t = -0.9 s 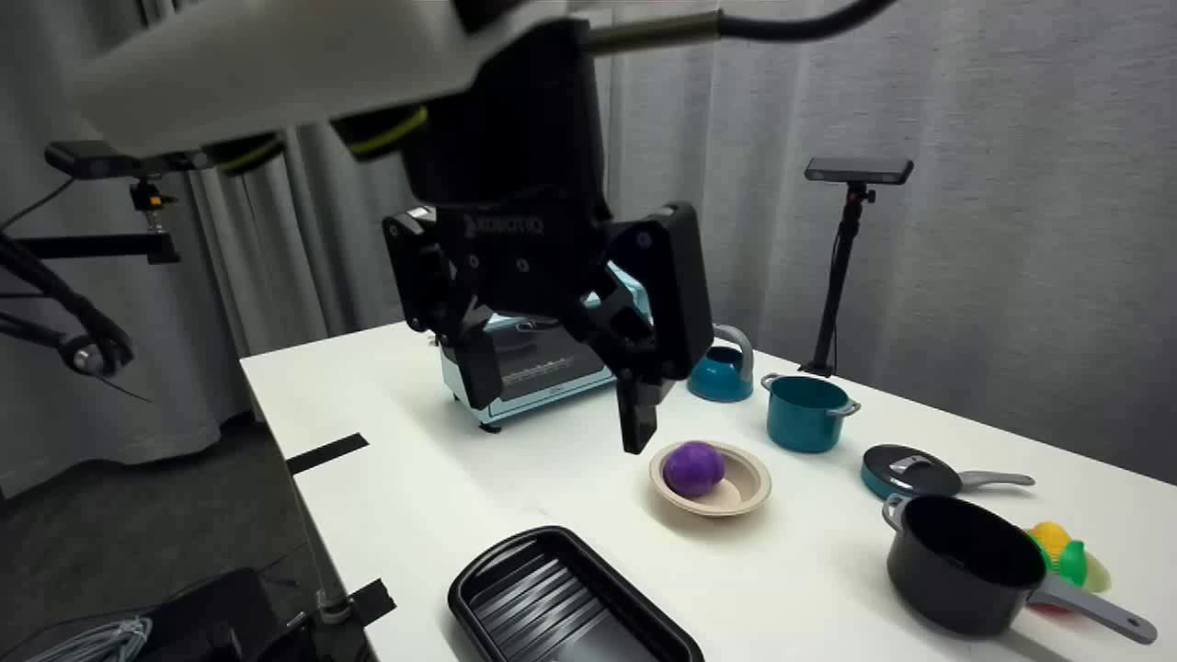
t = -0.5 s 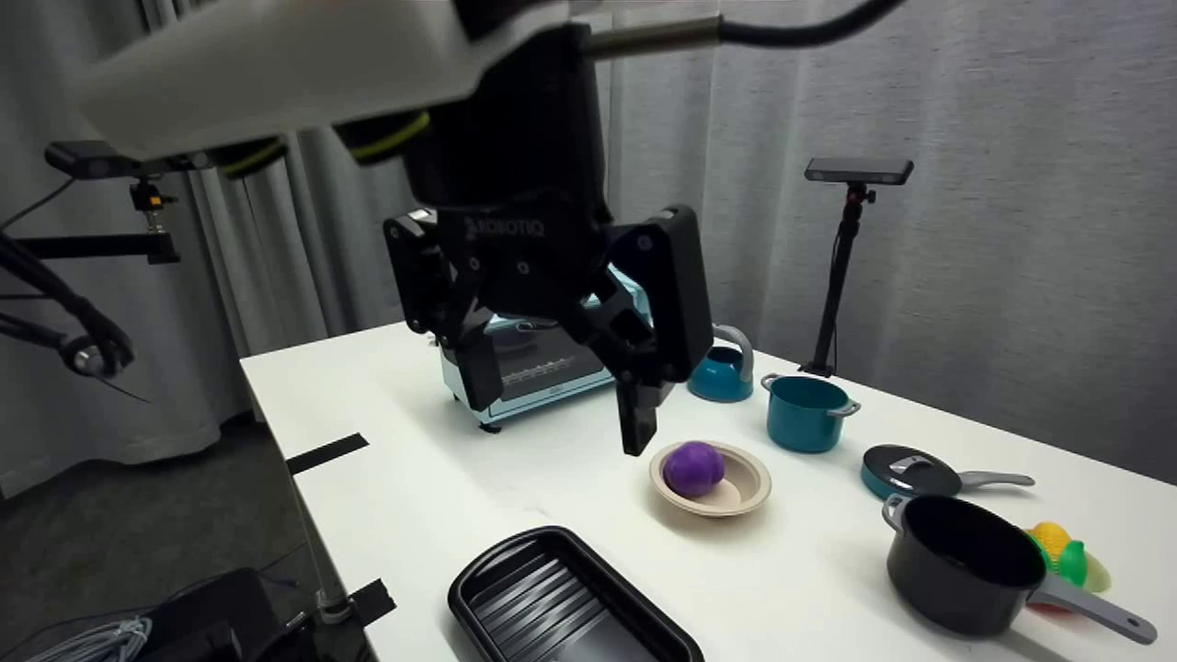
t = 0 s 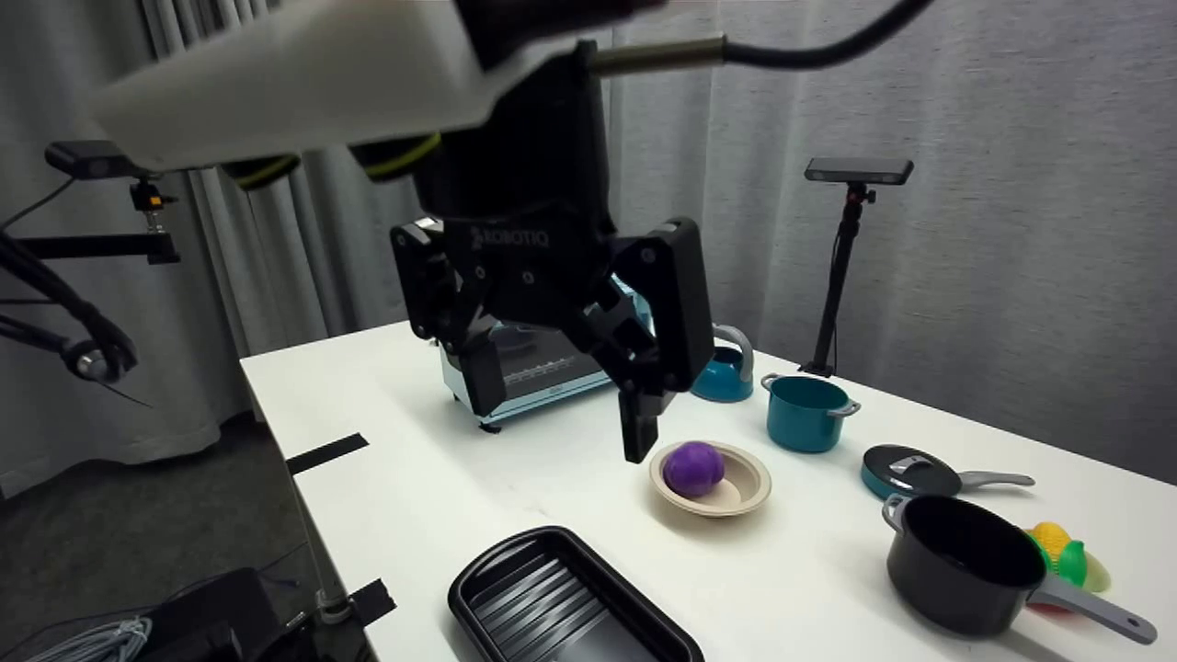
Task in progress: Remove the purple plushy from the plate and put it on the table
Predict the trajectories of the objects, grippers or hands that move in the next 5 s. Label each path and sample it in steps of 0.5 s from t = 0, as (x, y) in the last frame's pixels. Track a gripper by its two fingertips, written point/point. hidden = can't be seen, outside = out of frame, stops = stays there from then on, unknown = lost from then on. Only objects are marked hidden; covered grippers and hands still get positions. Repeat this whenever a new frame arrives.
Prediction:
beige plate: (710, 480) (710, 480) (710, 480) (710, 480) (710, 480) (710, 480) (710, 480) (710, 480) (719, 465) (718, 465) (717, 449)
gripper: (640, 452)/(499, 413) (661, 498)/(537, 454) (672, 475)/(576, 442) (707, 442)/(627, 416) (741, 433)/(668, 411) (748, 434)/(675, 412) (736, 433)/(668, 414) (693, 457)/(635, 439) (719, 453)/(661, 439) (732, 453)/(673, 439) (724, 472)/(677, 458)

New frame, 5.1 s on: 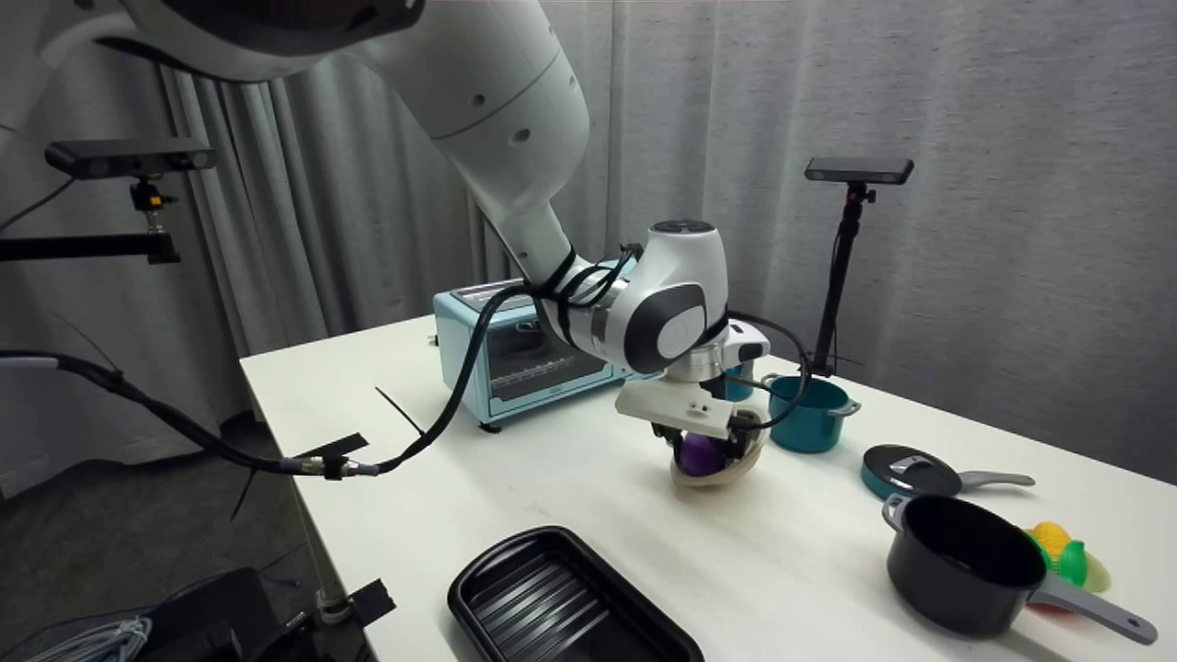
purple plushy: (701, 452) (716, 427) (692, 346) (610, 362) (544, 422) (506, 480) (514, 502) (520, 469) (513, 468) stops
beige plate: (717, 447) (738, 461) stops
gripper: (723, 471)/(681, 459) (725, 442)/(707, 438) (705, 355)/(692, 351) (611, 367)/(599, 361) (541, 439)/(529, 431) (504, 498)/(491, 489) (528, 520)/(485, 498) (579, 461)/(514, 438) (598, 432)/(533, 414) stops

